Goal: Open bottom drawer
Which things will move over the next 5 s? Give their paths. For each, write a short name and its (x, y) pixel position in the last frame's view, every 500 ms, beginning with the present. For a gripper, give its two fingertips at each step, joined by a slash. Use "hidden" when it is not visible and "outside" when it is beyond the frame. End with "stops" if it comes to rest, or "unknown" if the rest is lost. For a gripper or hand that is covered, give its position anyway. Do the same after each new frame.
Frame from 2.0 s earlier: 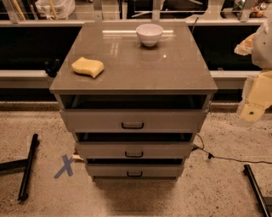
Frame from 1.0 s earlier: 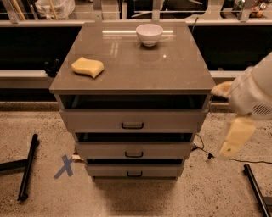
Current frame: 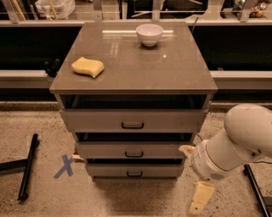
robot gripper with yellow fingers: (179, 149)/(192, 215) (177, 152)/(189, 215) (173, 166)/(182, 215) (169, 177)/(178, 215) (167, 178)/(177, 215) (165, 177)/(174, 215) (160, 173)/(169, 211) (158, 168)/(165, 204) (156, 164)/(160, 199) (158, 163)/(162, 197) (163, 162)/(164, 196)

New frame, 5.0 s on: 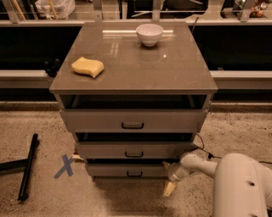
grey drawer with black handle: (134, 168) (134, 168) (134, 168) (134, 169) (134, 172) (134, 175) stops
robot gripper with yellow fingers: (163, 162)/(164, 196) (165, 160)/(166, 193) (165, 160)/(164, 187) (164, 163)/(162, 183) (164, 170)/(164, 184) (165, 176)/(166, 185) (165, 178)/(166, 185) (164, 173)/(165, 193) (164, 169)/(166, 199) (165, 167)/(168, 204) (164, 173)/(166, 201)

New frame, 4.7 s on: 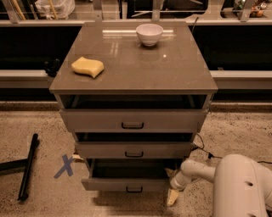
grey drawer with black handle: (134, 175) (134, 176) (134, 180) (133, 184) (133, 185) (133, 186) (133, 188) (133, 188) (133, 189) stops
robot gripper with yellow fingers: (165, 169)/(168, 206) (164, 175)/(165, 199) (163, 183)/(164, 199) (164, 190)/(164, 203) (163, 193)/(164, 206) (162, 197)/(163, 209) (161, 200)/(162, 213) (160, 200)/(163, 215) (159, 199)/(165, 215) (159, 201)/(165, 215) (159, 207)/(165, 215)

